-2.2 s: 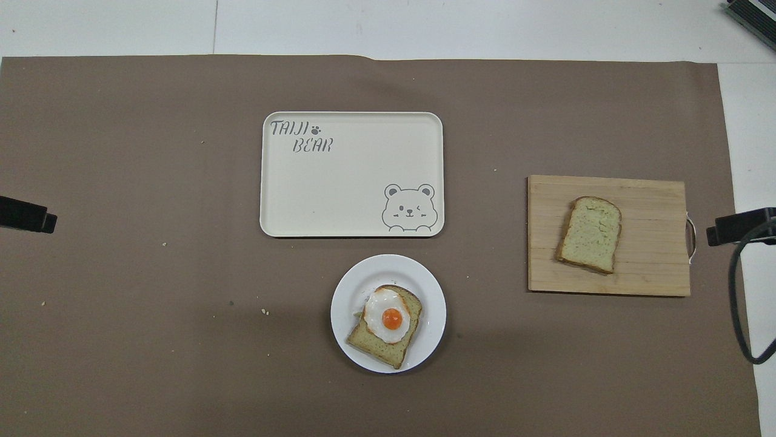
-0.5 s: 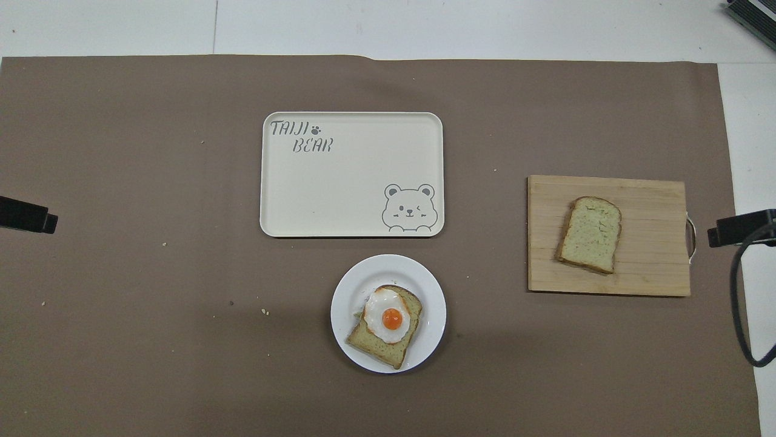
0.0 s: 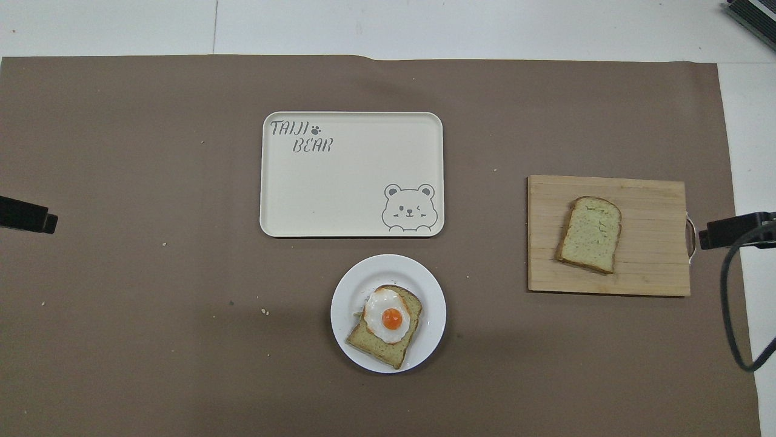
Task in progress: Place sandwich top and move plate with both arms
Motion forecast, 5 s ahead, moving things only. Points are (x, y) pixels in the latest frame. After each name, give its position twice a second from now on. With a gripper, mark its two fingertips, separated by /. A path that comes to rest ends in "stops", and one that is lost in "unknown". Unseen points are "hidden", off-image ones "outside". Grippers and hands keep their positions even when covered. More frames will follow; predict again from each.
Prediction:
robot's left gripper: (49, 224)/outside (52, 224)/outside (53, 224)/outside (53, 224)/outside (57, 226)/outside (60, 231)/outside stops
robot's right gripper: outside/(708, 240) outside/(706, 240) outside/(709, 240) outside/(710, 240) outside/(709, 228) (739, 208)/(673, 209) (687, 205)/(631, 207) (650, 205)/(604, 208) (637, 228)/(595, 226) (636, 229)/(596, 226) (619, 228)/(604, 228)

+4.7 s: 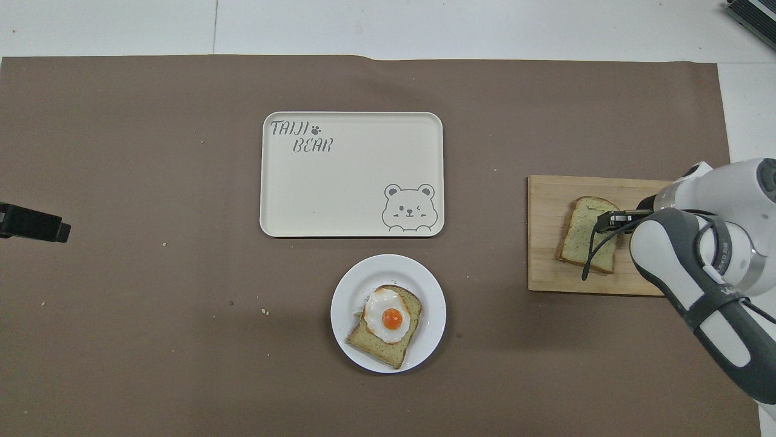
plain bread slice: (589, 234) (589, 234) (589, 234) (590, 234) (596, 237) (576, 245) (495, 256) (427, 275) (388, 304) (375, 313) (378, 308)
robot's right gripper: (627, 229)/(599, 228) (616, 227)/(610, 227) (615, 227)/(611, 227) (627, 221)/(623, 221) (626, 225)/(622, 226) (584, 232)/(580, 233) (505, 245)/(501, 246) (433, 273)/(429, 274) (407, 296)/(403, 297) (400, 299)/(396, 301) (405, 294)/(402, 296)

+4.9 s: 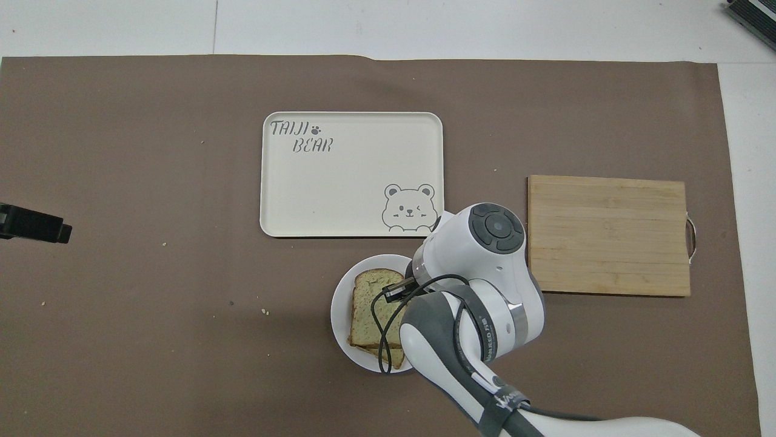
robot's left gripper: (64, 234)/outside (64, 234)/outside (64, 234)/outside (71, 236)/(1, 226) (104, 236)/(43, 225) (173, 243)/(126, 236) (242, 254)/(207, 249) (278, 266)/(245, 263) (306, 278)/(284, 278) (325, 278)/(313, 279) (336, 294)/(330, 294)
robot's right gripper: (405, 294)/(402, 296) (420, 286)/(401, 294) (450, 250)/(411, 270) (498, 222)/(454, 242) (543, 213)/(491, 228) (607, 204)/(545, 216) (667, 193)/(600, 198) (757, 214)/(684, 210) outside/(723, 219) (768, 225)/(700, 215) outside/(710, 216)

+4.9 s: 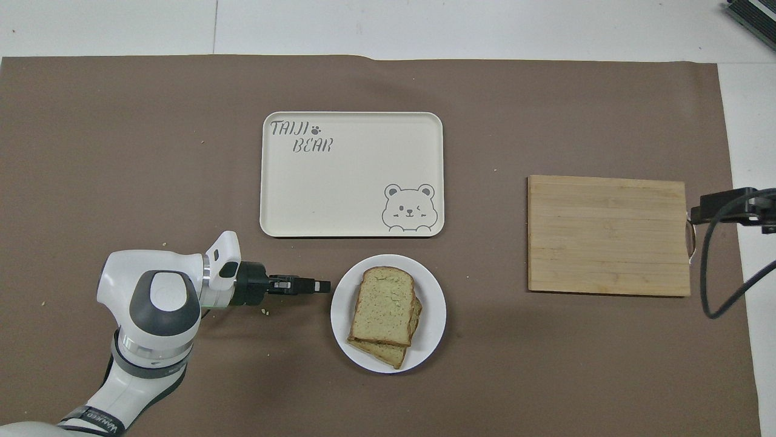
plain bread slice: (383, 306) (386, 307) (387, 307) (387, 307) (387, 307) (383, 295) (358, 253) (339, 210) (331, 172) (332, 156) (342, 165)
round white plate: (388, 313) (391, 314) (392, 314) (392, 314) (392, 314) (387, 303) (366, 260) (347, 218) (338, 180) (337, 164) (346, 173)
bread slice with fried egg: (386, 325) (389, 326) (389, 327) (389, 327) (389, 326) (385, 315) (365, 272) (347, 230) (338, 191) (337, 175) (345, 183)
robot's left gripper: (334, 293)/(328, 293) (341, 300)/(336, 300) (348, 303)/(343, 302) (351, 306)/(348, 306) (351, 306)/(350, 306) (347, 301)/(347, 301) (322, 261)/(322, 261) (302, 217)/(301, 217) (291, 164)/(291, 165) (298, 158)/(297, 158) (306, 170)/(306, 171)
robot's right gripper: (773, 223)/(703, 216) outside/(722, 222) outside/(720, 225) outside/(719, 225) outside/(719, 225) outside/(726, 224) outside/(731, 224) outside/(738, 225) outside/(729, 225) outside/(728, 225) outside/(715, 233)

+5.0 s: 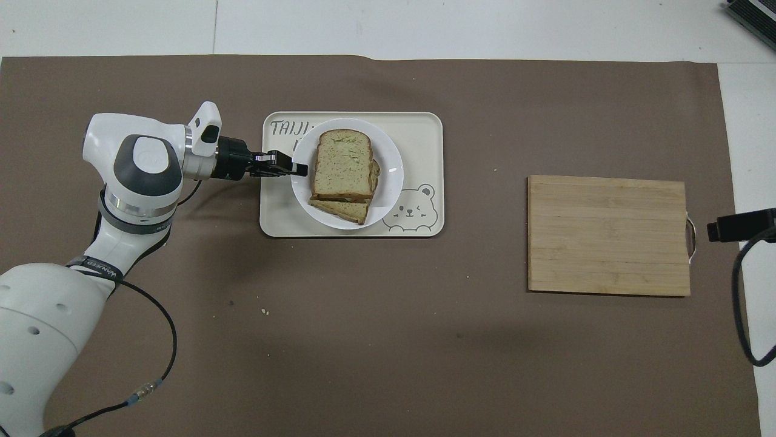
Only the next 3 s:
robot's left gripper: (307, 171)/(306, 171) (316, 175)/(316, 176) (298, 173)/(287, 175) (224, 160)/(193, 156) (88, 158)/(28, 148) outside outside

